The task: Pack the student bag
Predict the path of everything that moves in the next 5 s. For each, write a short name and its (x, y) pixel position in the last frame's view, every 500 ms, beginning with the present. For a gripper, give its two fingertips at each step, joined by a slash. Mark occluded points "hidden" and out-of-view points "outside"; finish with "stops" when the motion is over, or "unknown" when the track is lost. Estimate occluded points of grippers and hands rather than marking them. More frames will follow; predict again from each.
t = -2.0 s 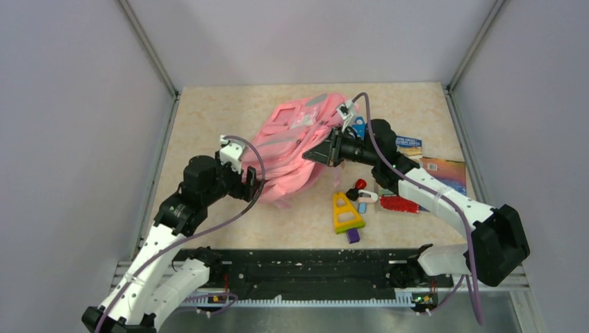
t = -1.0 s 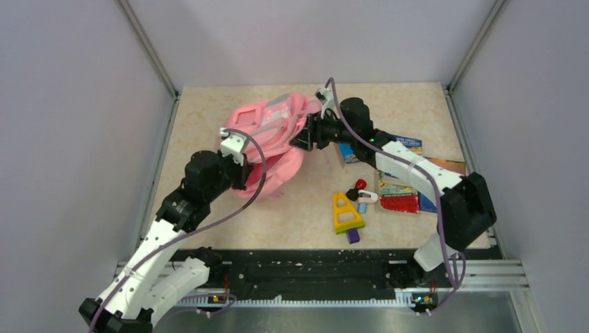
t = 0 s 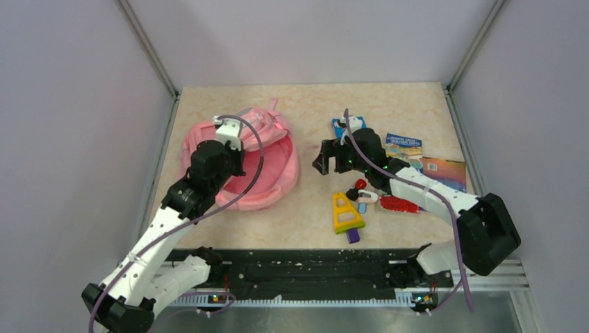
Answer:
pink backpack: (241, 158) (235, 154) (231, 153) (225, 150) stops
flat blue box: (354, 140) (354, 140) (354, 140) (322, 161) (320, 164) (318, 165) (318, 166) (319, 165) (320, 159) (314, 153) (307, 147)
robot's left gripper: (243, 152)/(243, 152) (234, 155)/(234, 155) (228, 154)/(228, 154) (206, 155)/(225, 154) (266, 139)/(285, 138) (290, 161)/(304, 153) (292, 167)/(305, 158) (299, 162)/(312, 155) (307, 151)/(309, 149) (305, 157)/(307, 156) (282, 131)/(284, 130)
robot's right gripper: (314, 163)/(334, 158) (350, 132)/(373, 130) (350, 136)/(368, 132) (319, 155)/(334, 150) (327, 152)/(344, 148) (326, 161)/(341, 160) (324, 162)/(338, 161) (321, 166)/(334, 166) (319, 166)/(330, 167) (321, 164)/(335, 164) (335, 145)/(342, 140)

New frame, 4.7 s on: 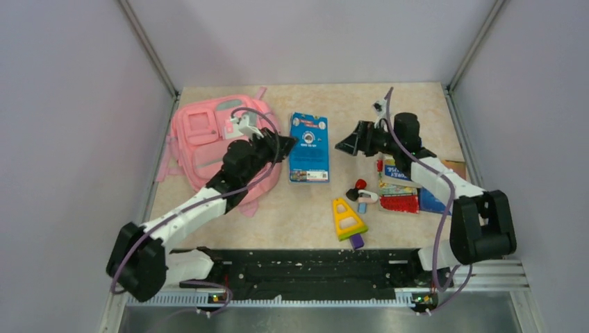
flat blue box: (309, 147) (304, 147) (300, 147) (304, 145) (322, 136) (336, 142) (339, 145) (338, 148) (327, 151) (302, 156) (286, 163)
robot's left gripper: (294, 139)/(296, 138) (280, 134)/(281, 134) (283, 136)/(284, 136) (282, 137)/(284, 137) (245, 147)/(269, 152) (225, 178)/(244, 186) (226, 185)/(239, 192) (230, 185)/(230, 185) (230, 152)/(230, 152) (239, 154)/(239, 154) (241, 154)/(241, 154)
robot's right gripper: (335, 146)/(348, 146) (327, 154)/(330, 145) (308, 163)/(307, 157) (305, 158)/(305, 157) (329, 146)/(331, 146) (337, 154)/(340, 153) (341, 155)/(344, 155) (342, 158)/(345, 158) (332, 162)/(334, 162) (302, 156)/(304, 157) (285, 175)/(286, 176)

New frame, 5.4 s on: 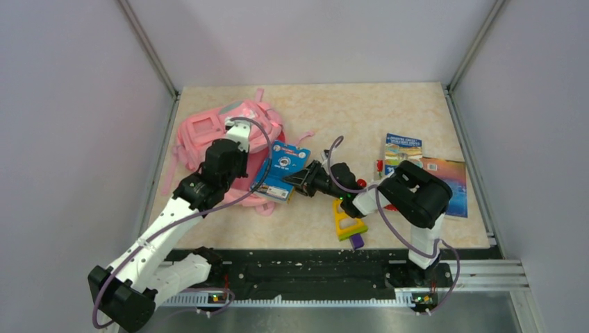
pink backpack: (233, 153) (234, 152) (237, 151) (237, 149) (238, 150) (245, 152) (260, 151) stops
flat blue box: (281, 171) (266, 157) (259, 147) hidden hidden (255, 138) (269, 140) stops
robot's left gripper: (242, 156)/(242, 156) (246, 155)/(246, 155) (251, 155)/(251, 155) (255, 156)/(255, 156) (254, 156)/(254, 156) (250, 155)/(250, 155) (242, 153)/(242, 153) stops
robot's right gripper: (282, 180)/(282, 182) (266, 161)/(267, 163) (257, 148)/(259, 149) (248, 140)/(249, 141) (250, 141)/(258, 146) (270, 156)/(282, 160) (306, 154)/(323, 154) (346, 148)/(368, 150) (413, 135)/(429, 148) (415, 126)/(429, 134) (411, 137)/(423, 145)

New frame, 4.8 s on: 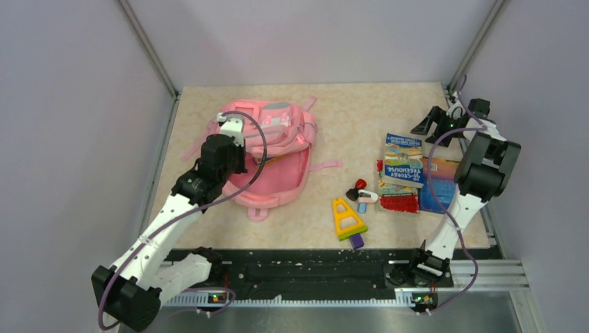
blue Treehouse paperback: (403, 160) (403, 160) (399, 159) (394, 161) (377, 137) (334, 152) (284, 187) (271, 191) (268, 181) (269, 164) (267, 148)
robot's right gripper: (411, 133)/(424, 141) (412, 140)/(422, 147) (401, 142)/(406, 147) (399, 145)/(399, 146) (408, 112)/(409, 113) (340, 124)/(341, 124) (278, 169)/(279, 169) (273, 172)/(274, 172) (279, 159)/(281, 160) (286, 147)/(287, 148) (296, 135)/(297, 136)

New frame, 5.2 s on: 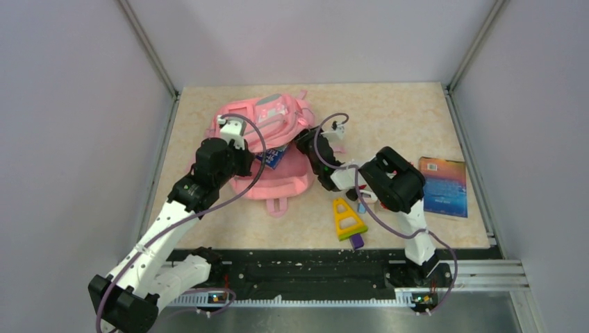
robot's right gripper: (295, 128)/(296, 129) (288, 124)/(290, 126) (291, 129)/(301, 136) (302, 139)/(316, 143) (346, 134)/(365, 137) (400, 151)/(419, 162) (405, 165)/(423, 177) (405, 166)/(423, 178) (403, 173)/(419, 183) (399, 178)/(416, 186) (393, 178)/(409, 187)

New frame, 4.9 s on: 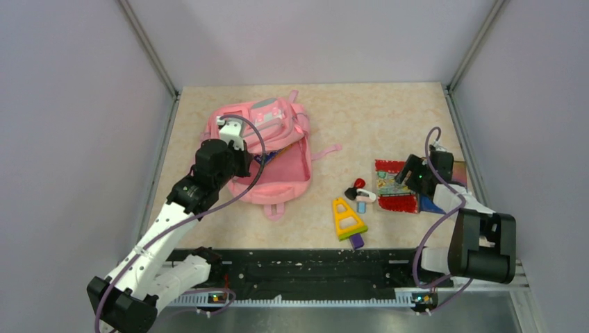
red illustrated book: (397, 186) (378, 191) (375, 190) (375, 190) (375, 190) (375, 190) (376, 190) (379, 189) stops
red and black stamp: (354, 189) (335, 169) (326, 156) (333, 163) (341, 166) hidden hidden hidden hidden hidden hidden
pink and white stapler: (365, 196) (348, 191) (347, 191) (347, 191) (347, 191) (347, 193) stops
light blue eraser stick: (361, 203) (344, 202) (343, 202) (343, 202) (343, 202) (343, 204) stops
robot's left gripper: (252, 156)/(252, 156) (252, 156)/(252, 156) (261, 154)/(280, 160) (325, 168)/(344, 173) (349, 179)/(363, 179) (353, 181)/(368, 181) (355, 185)/(369, 184) (362, 179)/(376, 178) (371, 175)/(384, 174) (366, 177)/(379, 176) (371, 177)/(371, 177)
robot's right gripper: (395, 178)/(412, 186) (381, 187)/(396, 196) (377, 182)/(393, 192) stops

